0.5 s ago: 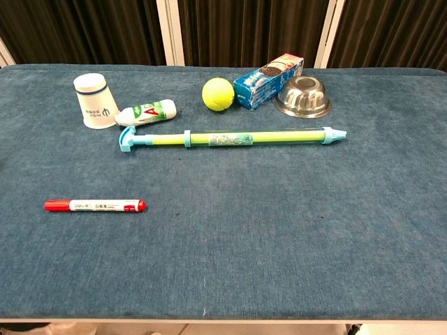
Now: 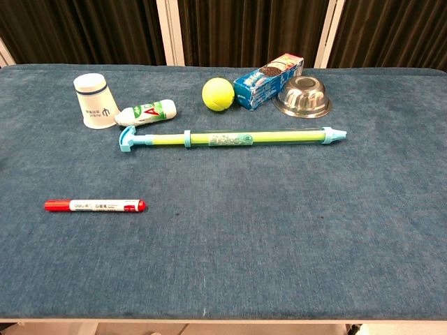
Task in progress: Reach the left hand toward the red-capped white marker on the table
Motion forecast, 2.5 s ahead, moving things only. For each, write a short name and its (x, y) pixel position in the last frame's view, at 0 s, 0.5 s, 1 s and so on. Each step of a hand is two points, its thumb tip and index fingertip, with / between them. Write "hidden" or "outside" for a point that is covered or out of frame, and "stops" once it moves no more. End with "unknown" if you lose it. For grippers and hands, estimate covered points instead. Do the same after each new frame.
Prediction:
left robot hand: outside outside (43, 200)/(75, 150) (71, 212)/(95, 177) (81, 215)/(99, 190) (96, 214)/(110, 198)

